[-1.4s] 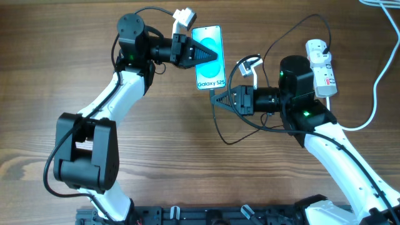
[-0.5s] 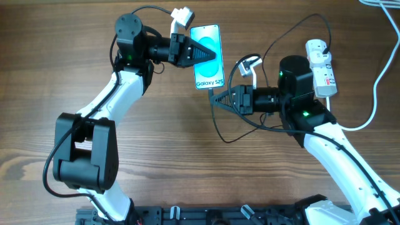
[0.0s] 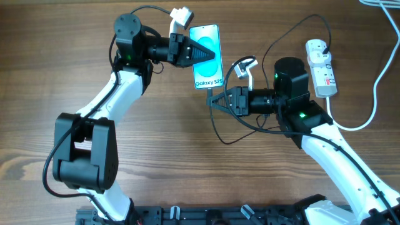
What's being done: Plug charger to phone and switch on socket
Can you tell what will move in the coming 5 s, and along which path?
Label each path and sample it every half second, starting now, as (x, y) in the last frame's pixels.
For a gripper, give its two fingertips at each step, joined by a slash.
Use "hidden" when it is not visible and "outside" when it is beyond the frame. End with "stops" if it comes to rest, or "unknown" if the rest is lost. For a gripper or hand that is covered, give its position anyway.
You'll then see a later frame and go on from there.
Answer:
Galaxy phone with turquoise screen: (206, 56) (206, 58) (205, 59) (205, 61) (207, 66) (206, 69) (198, 73) (204, 74) (215, 73) (219, 74) (217, 84)
black charger cable plug: (209, 94) (210, 95) (210, 96) (210, 98) (211, 101) (210, 105) (201, 111) (208, 110) (220, 108) (222, 107) (218, 113)
robot's left gripper: (214, 56)/(214, 56) (213, 56)/(213, 56) (213, 59)/(213, 59) (214, 61)/(214, 61) (215, 64)/(215, 64) (217, 69)/(217, 69) (206, 73)/(206, 74) (206, 74)/(206, 74) (230, 66)/(230, 65) (222, 79)/(222, 79) (221, 88)/(221, 88)
robot's right gripper: (208, 102)/(208, 102) (208, 100)/(208, 100) (209, 102)/(209, 102) (209, 104)/(209, 104) (208, 107)/(208, 107) (210, 111)/(210, 111) (215, 117)/(218, 116) (227, 111)/(232, 111) (287, 106)/(293, 108) (306, 116)/(310, 118) (302, 114)/(307, 116)

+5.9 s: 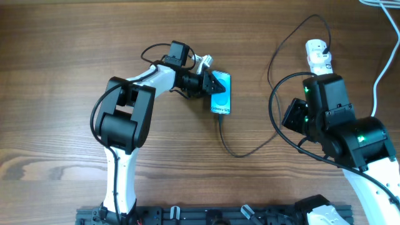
robot's left gripper: (220, 93)/(225, 91) (215, 96)/(222, 93) (164, 94)/(185, 83) (89, 82)/(130, 79) (58, 193)/(105, 191) (58, 209)/(104, 206) stops
robot's right gripper: (292, 112)/(297, 114) (292, 115)/(297, 118) (295, 119)/(299, 121) (306, 90)/(323, 96) (338, 97)/(338, 97) (355, 69)/(355, 69) (339, 63)/(339, 64) (334, 62)/(334, 63) (329, 65)/(330, 65) (329, 67)/(329, 67) (335, 63)/(335, 64)

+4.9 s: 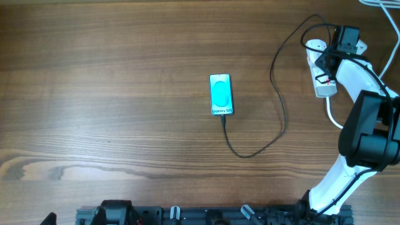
robot's left gripper: (56, 210)/(102, 205) (56, 210)/(102, 205) (56, 211)/(102, 205) (56, 211)/(102, 205) (56, 210)/(102, 205) outside outside (58, 153)/(104, 154) (102, 110)/(138, 114) (113, 114)/(145, 117) (117, 119)/(147, 120)
robot's right gripper: (334, 65)/(335, 65) (336, 61)/(336, 61) (331, 63)/(331, 64) (330, 64)/(330, 64) (318, 69)/(318, 69) (325, 79)/(325, 79) (365, 65)/(365, 66) (389, 75)/(389, 76) (388, 78)/(388, 79) (387, 81)/(387, 81) (389, 87)/(393, 90)

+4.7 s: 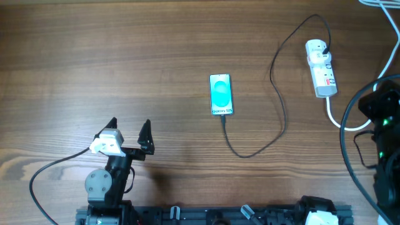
robot's left gripper: (117, 119)/(147, 120) (117, 119)/(147, 120) (117, 119)/(147, 120) (117, 119)/(147, 120) (117, 119)/(148, 120) (117, 119)/(148, 120) (117, 119)/(148, 120) (117, 119)/(148, 120) (117, 119)/(148, 120) (116, 119)/(147, 120) (109, 119)/(142, 120)
robot's right gripper: (388, 82)/(389, 83) (395, 102)/outside (355, 155)/(396, 171) (339, 158)/(378, 174) (297, 116)/(334, 110) (289, 113)/(317, 111) (281, 117)/(312, 113) stops

